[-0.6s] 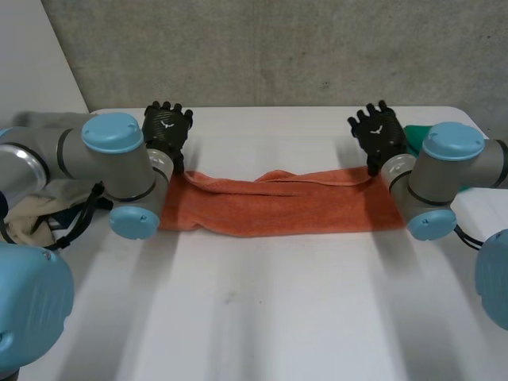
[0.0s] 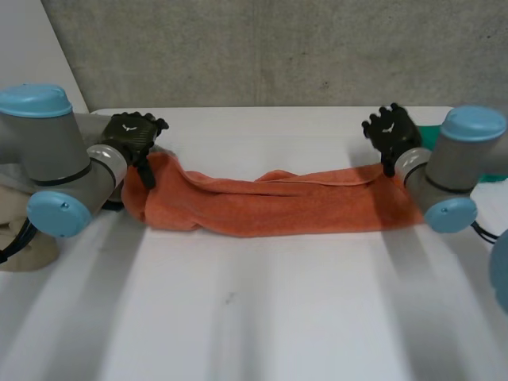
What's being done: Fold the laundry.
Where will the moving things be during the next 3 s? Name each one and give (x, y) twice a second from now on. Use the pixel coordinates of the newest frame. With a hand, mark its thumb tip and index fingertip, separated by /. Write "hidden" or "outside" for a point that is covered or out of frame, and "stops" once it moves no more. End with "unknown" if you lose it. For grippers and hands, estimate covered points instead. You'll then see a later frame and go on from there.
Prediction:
orange towel: (275, 202) (275, 202) (317, 183) (335, 160) (298, 75) (299, 186) (311, 245)
left robot hand: (151, 187)/(167, 127) (155, 189)/(170, 131) (163, 184)/(182, 130) (166, 148)/(174, 125) outside (146, 209)/(157, 191) (130, 303)/(151, 283)
right robot hand: (389, 175)/(366, 129) (394, 180)/(372, 144) (421, 108)/(412, 90) (475, 61)/(470, 47) outside (451, 145)/(449, 133) outside

